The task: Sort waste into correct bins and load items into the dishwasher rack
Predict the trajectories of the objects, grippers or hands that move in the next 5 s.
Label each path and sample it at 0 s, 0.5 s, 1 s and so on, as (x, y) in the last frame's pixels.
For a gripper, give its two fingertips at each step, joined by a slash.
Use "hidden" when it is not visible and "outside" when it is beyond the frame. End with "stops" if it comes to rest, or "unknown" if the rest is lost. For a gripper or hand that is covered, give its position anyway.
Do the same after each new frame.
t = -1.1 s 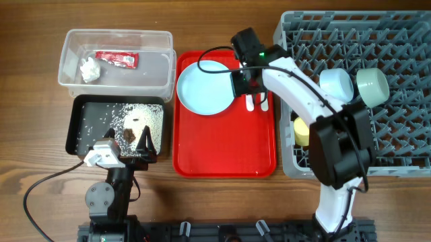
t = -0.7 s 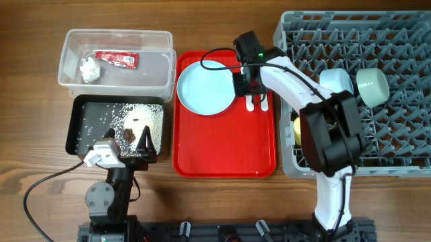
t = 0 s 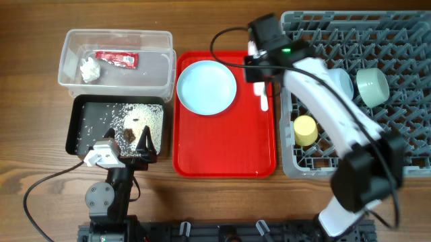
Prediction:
white plastic fork: (255, 68) (295, 67) (291, 77) (291, 77) (291, 77) (291, 77) (291, 77) (291, 77) (291, 77) hidden (291, 77)
white plastic spoon: (263, 86) (263, 86) (263, 86) (261, 88) (259, 92) (291, 71) (294, 81) (294, 82) (294, 82) hidden (294, 82)
light blue plate: (207, 87) (207, 87) (207, 87) (207, 87) (207, 87) (207, 87) (207, 87) (206, 88) (210, 95) (274, 46) (342, 21)
robot's right gripper: (256, 71)/(258, 71) (290, 72)/(302, 72) (240, 78)/(259, 72) (249, 86)/(265, 82) (256, 93)/(256, 93) (290, 64)/(291, 64) (284, 72)/(298, 71) (227, 85)/(241, 87) (239, 99)/(239, 99) (351, 47)/(351, 47) (372, 21)/(372, 21)

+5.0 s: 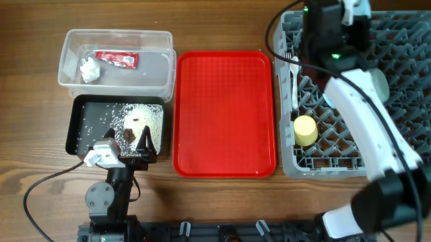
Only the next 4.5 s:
light blue plate: (347, 19) (327, 34) (322, 39) stops
robot's right gripper: (368, 22)/(368, 22) (340, 18)/(357, 15) (248, 91)/(291, 70) (295, 102)/(344, 87) (292, 124)/(330, 113) (288, 131)/(322, 122) stops

